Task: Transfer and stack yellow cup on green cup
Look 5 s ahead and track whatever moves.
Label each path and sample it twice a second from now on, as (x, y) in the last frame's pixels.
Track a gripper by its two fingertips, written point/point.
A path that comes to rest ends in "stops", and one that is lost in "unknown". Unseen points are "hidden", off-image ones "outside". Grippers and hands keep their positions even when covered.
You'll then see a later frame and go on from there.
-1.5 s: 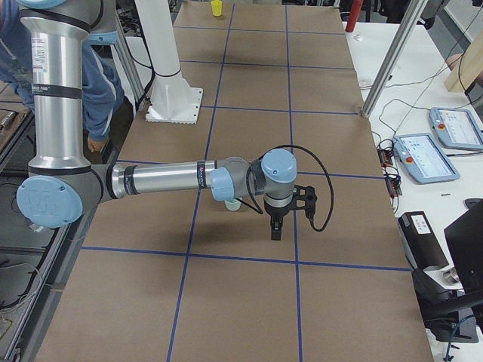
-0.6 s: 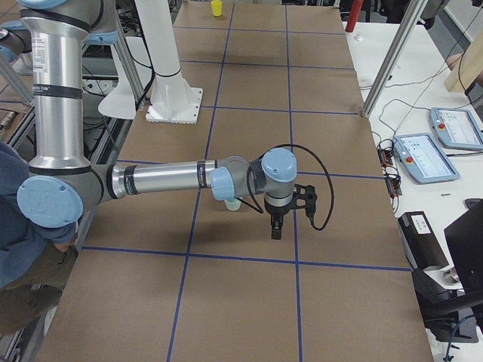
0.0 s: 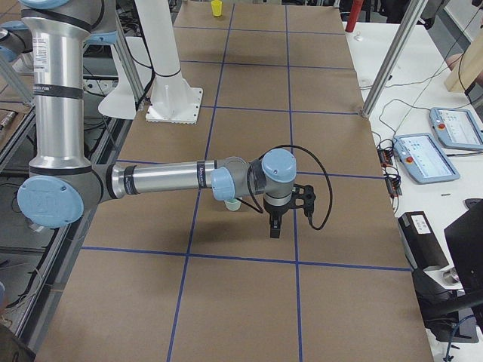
robot's left gripper: (259, 1)/(263, 6) (254, 8)/(263, 14) (238, 11)/(250, 15) (223, 9)/(235, 9) (216, 12)/(228, 11) (213, 14)/(224, 14) (209, 14)/(219, 13) (209, 12)/(217, 12) (209, 1)/(217, 4) (222, 4)/(229, 9) (256, 3)/(263, 8)
robot's right gripper: (276, 208)/(275, 233) (275, 198)/(275, 221) (274, 191)/(276, 213) (268, 189)/(270, 211) (261, 194)/(263, 216) (258, 194)/(260, 216) (255, 192)/(256, 215) (254, 192)/(255, 215) (255, 190)/(256, 213) (262, 185)/(265, 207) (261, 182)/(263, 204)

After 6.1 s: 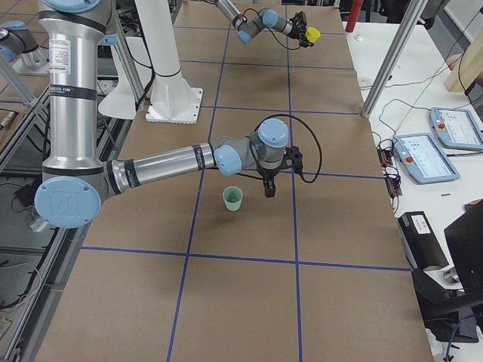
yellow cup: (312, 35) (298, 53) (285, 70) hidden hidden hidden hidden hidden hidden hidden hidden
robot's left gripper: (310, 40)/(311, 48) (302, 63)/(300, 70) (285, 76)/(280, 81) (275, 87)/(264, 92) (270, 92)/(258, 95) (269, 94)/(256, 97) (267, 94)/(254, 96) (264, 95)/(251, 97) (259, 98)/(246, 98) stops
robot's right gripper: (263, 172)/(267, 193) (269, 159)/(270, 180) (271, 138)/(270, 158) (272, 111)/(269, 130) (266, 95)/(262, 113) (263, 91)/(258, 109) (258, 87)/(254, 105) (259, 85)/(255, 102) (259, 84)/(255, 102) (257, 85)/(254, 102) (253, 85)/(249, 102)

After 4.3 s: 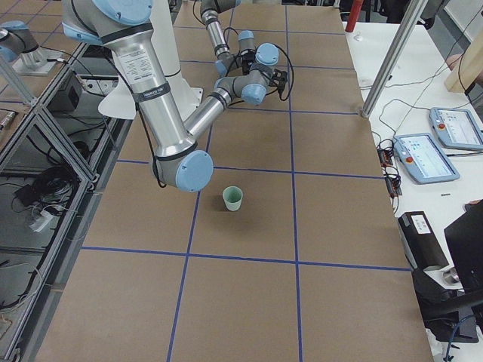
yellow cup: hidden hidden hidden hidden hidden hidden hidden hidden (263, 136) (249, 158) (235, 180)
robot's left gripper: (258, 96)/(245, 97) (258, 94)/(245, 95) (257, 94)/(244, 95) (257, 94)/(244, 95) (257, 94)/(244, 95) (258, 91)/(242, 92) (259, 90)/(240, 91) (260, 88)/(242, 89) (271, 84)/(254, 87) (276, 83)/(261, 86) (276, 83)/(261, 87)
robot's right gripper: (258, 84)/(255, 102) (255, 85)/(251, 102) (252, 86)/(248, 101) (250, 89)/(248, 98) (249, 92)/(248, 95) (249, 93)/(249, 94) (252, 92)/(252, 92) (262, 108)/(261, 108) (255, 144)/(255, 145) (231, 175)/(231, 175) (225, 186)/(225, 187)

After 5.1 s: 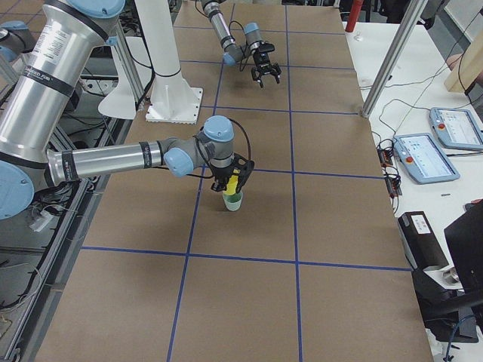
yellow cup: (232, 184) (233, 187) (234, 190) (234, 192) (234, 193) (234, 195) (234, 196) (233, 196) hidden hidden hidden
robot's left gripper: (276, 83)/(261, 87) (276, 84)/(261, 87) (275, 85)/(260, 88) (275, 85)/(260, 88) (275, 84)/(260, 88) (275, 84)/(260, 87) (276, 84)/(261, 87) (288, 75)/(276, 80) (305, 55)/(297, 63) (299, 33)/(295, 39) (292, 9)/(291, 14)
robot's right gripper: (225, 188)/(225, 189) (226, 191)/(226, 192) (228, 190)/(228, 191) (228, 193)/(228, 194) (229, 194)/(228, 195) (230, 195)/(229, 196) (236, 185)/(228, 200) (245, 179)/(235, 198) (252, 186)/(243, 206) (263, 195)/(256, 217) (278, 208)/(273, 231)

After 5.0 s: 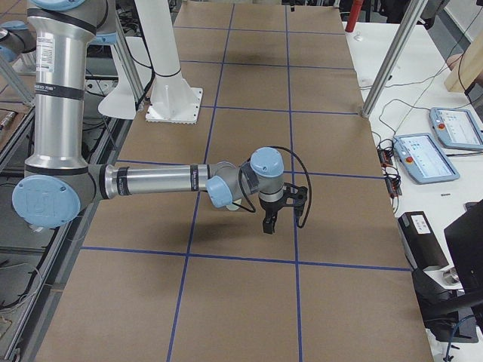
robot's left gripper: (292, 10)/(291, 15) (275, 0)/(277, 5) outside/(264, 5) stops
robot's right gripper: (278, 207)/(272, 230) (284, 215)/(280, 239) (283, 217)/(280, 242) (279, 224)/(278, 249) (273, 224)/(272, 249) (270, 224)/(271, 250) (272, 219)/(274, 244) stops

